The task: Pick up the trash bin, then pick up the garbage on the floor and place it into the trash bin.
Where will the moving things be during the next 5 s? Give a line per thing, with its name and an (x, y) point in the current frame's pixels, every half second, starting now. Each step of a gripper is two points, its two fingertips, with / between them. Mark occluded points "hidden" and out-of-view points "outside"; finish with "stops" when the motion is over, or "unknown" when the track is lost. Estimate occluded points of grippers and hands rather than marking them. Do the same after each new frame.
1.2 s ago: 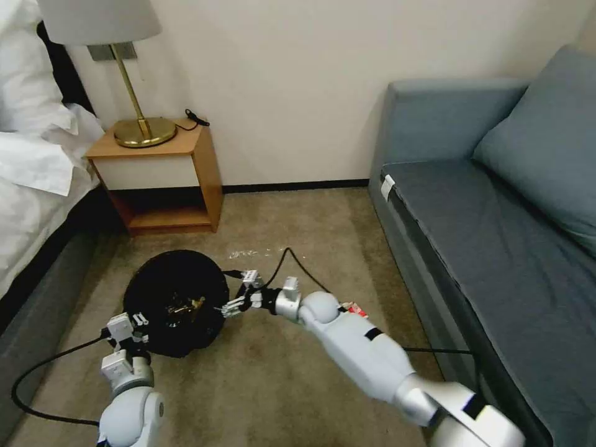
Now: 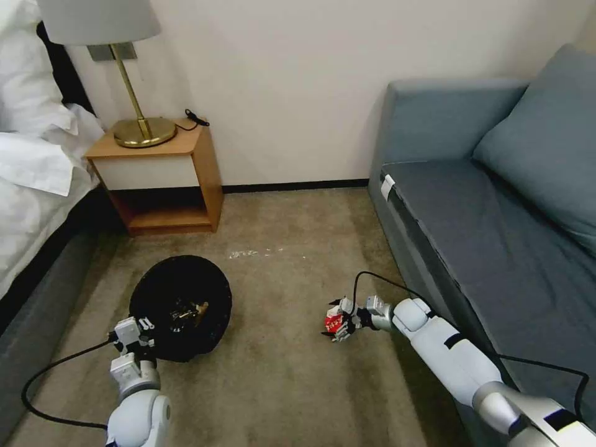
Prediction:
black-lined trash bin: (181, 308) (181, 309) (178, 310) (179, 312) (180, 313) (183, 315) (190, 311) (195, 318) stops
red and white wrapper: (345, 318) (345, 320) (344, 320) (342, 318) (311, 299) (231, 277) (193, 294) (203, 293) (211, 294) (213, 293) (209, 300)
robot's left gripper: (136, 306)/(137, 306) (136, 307)/(137, 306) (133, 307)/(134, 307) (134, 310)/(135, 309) (135, 311)/(137, 310) (140, 311)/(141, 311) (146, 307)/(147, 307) (151, 314)/(153, 314) (151, 314)/(152, 313) (153, 314)/(154, 313) (158, 312)/(160, 312)
robot's right gripper: (330, 305)/(323, 334) (345, 301)/(335, 327) (341, 307)/(334, 325) (338, 312)/(336, 316) (316, 298)/(316, 298) (237, 269)/(237, 269) (200, 285)/(200, 285) (210, 283)/(204, 292) (220, 280)/(204, 306) (217, 280)/(201, 316) (208, 290)/(198, 329)

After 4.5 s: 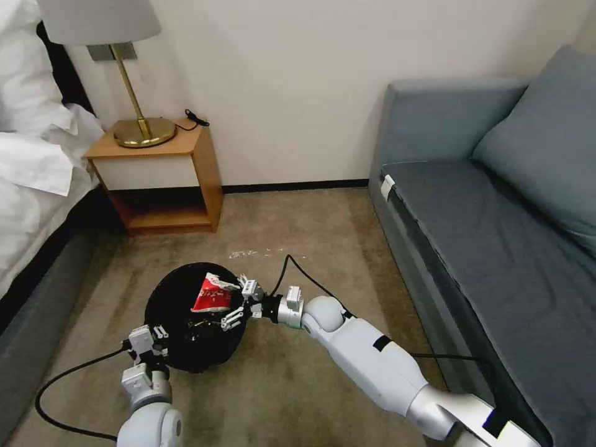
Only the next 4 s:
black-lined trash bin: (196, 317) (196, 314) (195, 312) (181, 293) (185, 304) (186, 300) stops
red and white wrapper: (213, 293) (209, 300) (194, 304) (184, 294) (195, 307) (186, 303) (176, 304) hidden hidden
robot's left gripper: (153, 314)/(154, 313) (158, 312)/(160, 312) (152, 311)/(154, 311) (140, 306)/(141, 305) (149, 321)/(150, 319) (141, 314)/(153, 301) (114, 288)/(152, 268) (120, 288)/(168, 274) (119, 289)/(168, 275)
robot's right gripper: (217, 280)/(201, 316) (208, 290)/(198, 329) (219, 285)/(214, 323) (264, 237)/(247, 263) (288, 242)/(270, 265) (291, 242)/(271, 265) (321, 236)/(294, 249) (350, 247)/(318, 250) (350, 254)/(318, 256)

